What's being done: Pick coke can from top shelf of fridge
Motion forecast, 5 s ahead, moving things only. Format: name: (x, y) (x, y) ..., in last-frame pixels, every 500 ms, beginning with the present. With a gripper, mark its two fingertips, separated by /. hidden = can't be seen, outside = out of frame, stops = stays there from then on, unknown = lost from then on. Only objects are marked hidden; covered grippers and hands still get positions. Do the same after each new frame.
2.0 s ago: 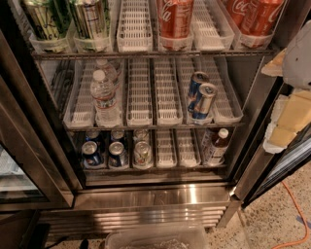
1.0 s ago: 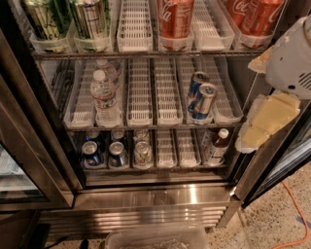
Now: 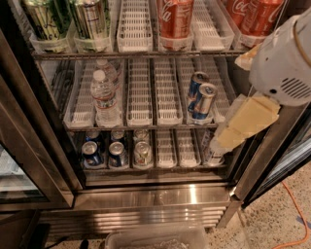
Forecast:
robot gripper: (215, 149)/(236, 62) (189, 149)/(234, 63) (177, 143)/(234, 56) (160, 113)/(228, 34) (154, 101)/(226, 21) (148, 93)/(220, 16) (131, 67)/(202, 1) (131, 62)/(203, 1) (132, 57)/(203, 0) (146, 46)/(214, 0) (166, 32)/(230, 0)

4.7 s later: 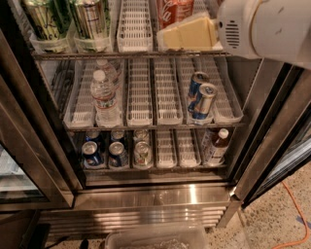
robot gripper: (159, 39)/(225, 0) (170, 29)/(233, 0) (173, 21)/(238, 0) (171, 17)/(241, 1) (163, 19)/(243, 5) (158, 22)/(242, 6) (157, 25)/(234, 3) (156, 26)/(225, 0) (154, 20)/(217, 0) (151, 18)/(211, 0) (151, 19)/(207, 0)

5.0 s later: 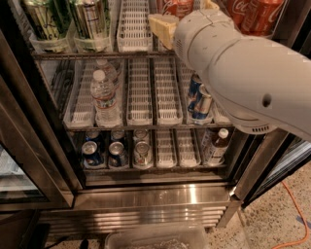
red coke can: (175, 23) (175, 23) (175, 23) (176, 23) (175, 22) (174, 22) (173, 15) (174, 10) (179, 16) (184, 22) (185, 24)
robot gripper: (151, 19)/(207, 0) (154, 19)/(206, 1) (158, 18)/(205, 2) (159, 16)/(196, 5) (159, 16)/(195, 5) (158, 15)/(194, 5) (157, 8)/(194, 2) (158, 2)/(195, 1) (161, 9)/(201, 4) (164, 16)/(206, 8) (164, 17)/(207, 8)

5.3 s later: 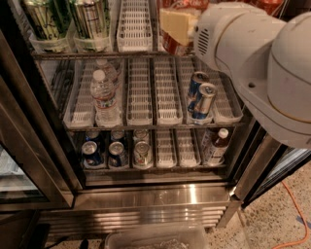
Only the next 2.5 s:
red coke can: (183, 23) (165, 9) (156, 17) (151, 34) (151, 40) (148, 89)
robot gripper: (162, 16)/(205, 6) (144, 4)/(190, 2) (132, 13)/(181, 9) (123, 32)/(176, 22) (121, 38)/(175, 26) (124, 88)/(170, 79)

